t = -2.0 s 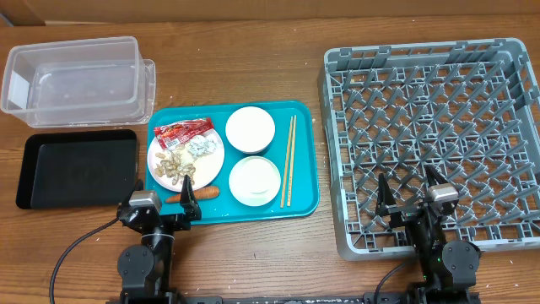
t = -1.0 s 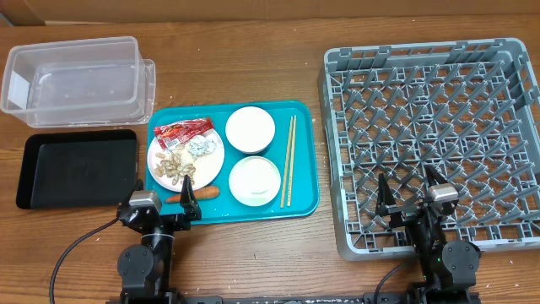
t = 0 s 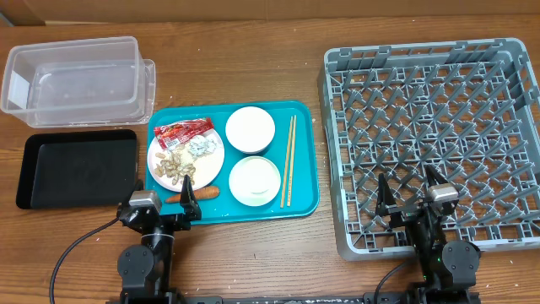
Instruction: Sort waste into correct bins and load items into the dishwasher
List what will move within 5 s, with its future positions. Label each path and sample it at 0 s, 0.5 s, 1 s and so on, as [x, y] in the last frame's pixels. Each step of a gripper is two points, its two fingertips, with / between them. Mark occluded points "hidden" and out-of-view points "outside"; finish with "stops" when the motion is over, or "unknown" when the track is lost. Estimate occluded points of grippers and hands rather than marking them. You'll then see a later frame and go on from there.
red snack wrapper: [182, 132] [182, 132] [182, 132] [182, 132] [182, 132] [182, 132] [183, 132] [181, 128] [175, 120] hidden hidden
robot's left gripper: [143, 181]/[186, 177] [143, 185]/[186, 181] [135, 178]/[182, 171] [138, 164]/[184, 155] [152, 129]/[193, 139] [165, 119]/[196, 131] [169, 119]/[197, 136] [180, 125]/[189, 131] [176, 128]/[176, 128] [135, 78]/[135, 78] [93, 71]/[96, 70]
robot's right gripper: [381, 174]/[426, 167] [388, 175]/[433, 172] [398, 159]/[445, 160] [390, 155]/[435, 158] stops

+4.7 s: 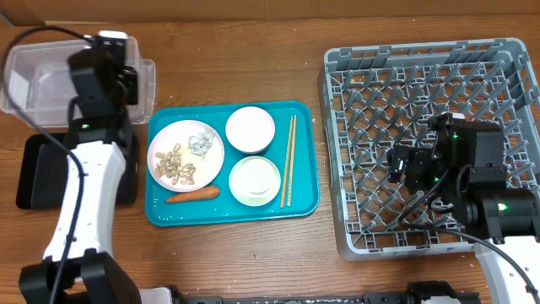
crumpled white tissue: [201, 143] [201, 143] [201, 143] hidden hidden [205, 140] [205, 139] [204, 137] [204, 135] [204, 132] [204, 129]
robot's left gripper: [105, 67]/[105, 67] [96, 76]/[107, 75] [127, 106]/[172, 109] [176, 138]/[215, 144] [190, 143]/[212, 146] [194, 145]/[209, 147] [202, 147]/[202, 148] [194, 149]/[194, 149] [186, 132]/[205, 134] [199, 147]/[209, 148] [199, 142]/[199, 142]

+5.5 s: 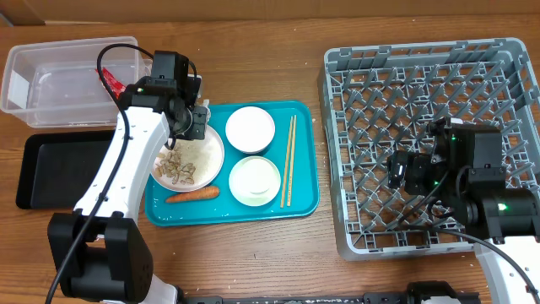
crumpled white tissue: [200, 111] [137, 67] [96, 58] hidden [86, 102] stops
white cup: [255, 178] [255, 178] [255, 178] [255, 178] [255, 178] [255, 178] [274, 159] [307, 128] [327, 138] [339, 144] [334, 145]
robot's left gripper: [190, 128]/[191, 128] [124, 84]/[124, 84] [89, 82]/[109, 74] [150, 126]/[172, 119] [224, 166]/[250, 169] [238, 183]/[247, 184] [236, 150]/[236, 150] [292, 128]/[292, 128] [316, 135]/[316, 135] [324, 142]/[324, 142] [319, 143]/[319, 143]
robot's right gripper: [389, 162]/[434, 166] [389, 163]/[434, 166] [389, 163]/[434, 166] [389, 163]/[434, 166] [389, 163]/[434, 166] [389, 163]/[434, 167] [399, 158]/[446, 166] [339, 153]/[362, 135] [337, 170]/[341, 137] [338, 164]/[340, 139] [335, 160]/[339, 142]

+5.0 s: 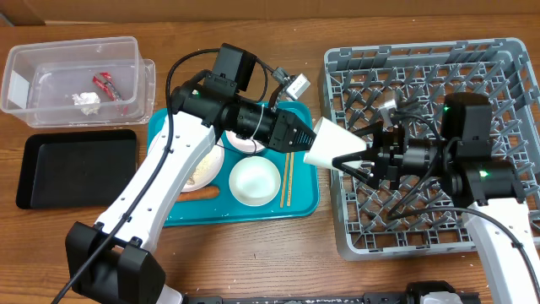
white cup: [334, 145] [391, 129] [473, 162] [485, 187] stops
white bowl: [255, 181] [255, 181] [255, 181] [255, 181] [255, 181] [255, 181] [255, 181] [255, 181] [254, 181] [260, 184] [385, 89]
robot's left gripper: [319, 143]/[319, 143] [208, 138]/[208, 138] [172, 139]/[175, 138] [170, 139]/[174, 138] [170, 139]/[174, 138] [156, 141]/[187, 138] [153, 151]/[190, 146] [136, 159]/[181, 148] stops
robot's right gripper: [335, 160]/[339, 142] [391, 139]/[412, 139] [477, 165]/[502, 183] [478, 181]/[502, 200] [475, 177]/[512, 209] [464, 132]/[495, 162] [343, 141]/[375, 138] [269, 175]/[300, 160] [270, 183]/[285, 178] [286, 178]/[286, 178] [419, 81]/[419, 81]

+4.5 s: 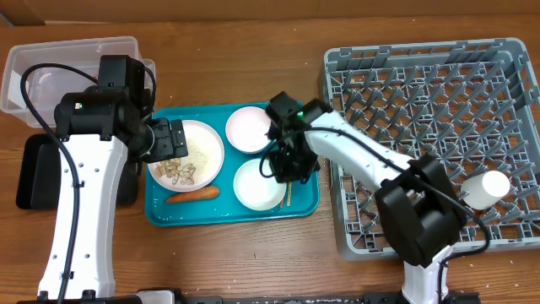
white bowl: [260, 184] [385, 89] [453, 61] [483, 77] [499, 86] hidden [478, 95] stops
pale pink bowl: [250, 129] [250, 129] [250, 129] [250, 129] [250, 129] [250, 129] [252, 128] [263, 124] [273, 120] [403, 90] [471, 79]
robot's right gripper: [286, 178]/[286, 178] [419, 81]/[419, 81] outside [533, 98]/[533, 98] [466, 109]/[489, 113] [391, 69]/[429, 73] [266, 118]/[295, 109] [263, 135]/[284, 131] [304, 114]/[304, 114] [478, 56]/[479, 56] [481, 100]/[481, 100]

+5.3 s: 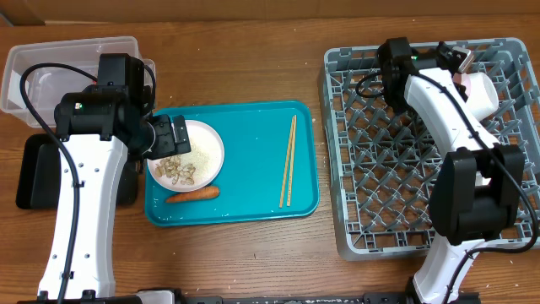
pale pink bowl: [456, 89] [444, 88] hidden hidden hidden [394, 117] stops
robot's right gripper: [464, 103]/[465, 103] [447, 110]/[451, 112] [415, 124]/[428, 126] [398, 118]/[438, 128] [303, 134]/[341, 133] [256, 172]/[290, 167] [259, 181]/[292, 178] [258, 181]/[291, 179] [258, 183]/[291, 183] [284, 179]/[302, 178] [295, 179]/[296, 179]

